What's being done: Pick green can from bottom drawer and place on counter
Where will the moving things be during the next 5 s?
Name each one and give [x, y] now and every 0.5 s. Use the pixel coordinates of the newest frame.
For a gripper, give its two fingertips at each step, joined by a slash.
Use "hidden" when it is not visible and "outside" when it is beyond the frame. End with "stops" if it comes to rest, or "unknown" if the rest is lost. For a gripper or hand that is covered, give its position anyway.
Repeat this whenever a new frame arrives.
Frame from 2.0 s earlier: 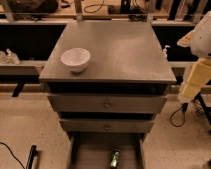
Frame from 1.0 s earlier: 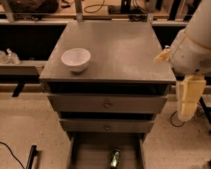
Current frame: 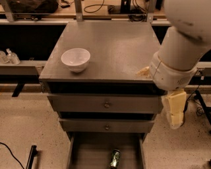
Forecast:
gripper with yellow fingers: [136, 74]/[175, 128] [134, 87]/[180, 136] [130, 90]/[177, 136] [123, 104]/[169, 147] [116, 118]/[161, 157] [109, 131]/[154, 165] [102, 144]/[147, 168] [101, 143]/[143, 166] [105, 139]/[143, 160] [107, 139]/[142, 156] [103, 142]/[136, 157]

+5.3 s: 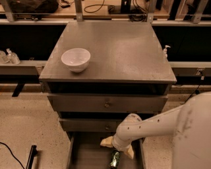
green can: [115, 159] [115, 159] [115, 159] [115, 159] [115, 159] [115, 159] [115, 159] [115, 159] [115, 159] [117, 161] [118, 161]
gripper with yellow fingers: [101, 144]/[132, 158] [100, 147]/[131, 160] [100, 147]/[130, 159] [103, 149]/[130, 162] [107, 153]/[132, 168] [106, 153]/[131, 167] [108, 152]/[132, 167] [108, 153]/[130, 167] [109, 154]/[128, 167] [112, 157]/[124, 165] [114, 156]/[124, 163]

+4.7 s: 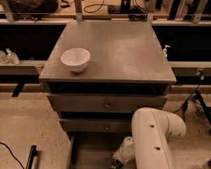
green can: [117, 162] [119, 161] [122, 157] [131, 153] [138, 153] [142, 157] [152, 158] [153, 153] [154, 149] [159, 141] [170, 122]
gripper with yellow fingers: [113, 158]/[123, 164] [114, 156]/[124, 163] [117, 152]/[127, 158] [128, 146]/[134, 153] [134, 146]/[139, 152] [138, 150]/[143, 154] [147, 152]/[153, 154] [147, 147]/[154, 147] [149, 143]/[156, 143] [152, 136]/[161, 134] [162, 119]/[173, 114]

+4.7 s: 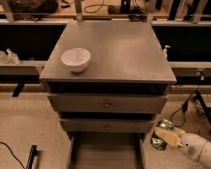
green can: [162, 135] [174, 116] [181, 101] [185, 89] [179, 69] [169, 51] [151, 46] [137, 46] [130, 52] [127, 56] [126, 57]
gripper with yellow fingers: [156, 131]/[165, 127] [165, 114]/[178, 107] [171, 100]/[186, 92] [174, 88]/[191, 79] [168, 69]/[187, 59] [158, 52]/[177, 41] [141, 48]/[157, 36] [128, 47]/[141, 36] [122, 53]/[135, 43] [120, 56]/[132, 46] [118, 58]/[131, 47]

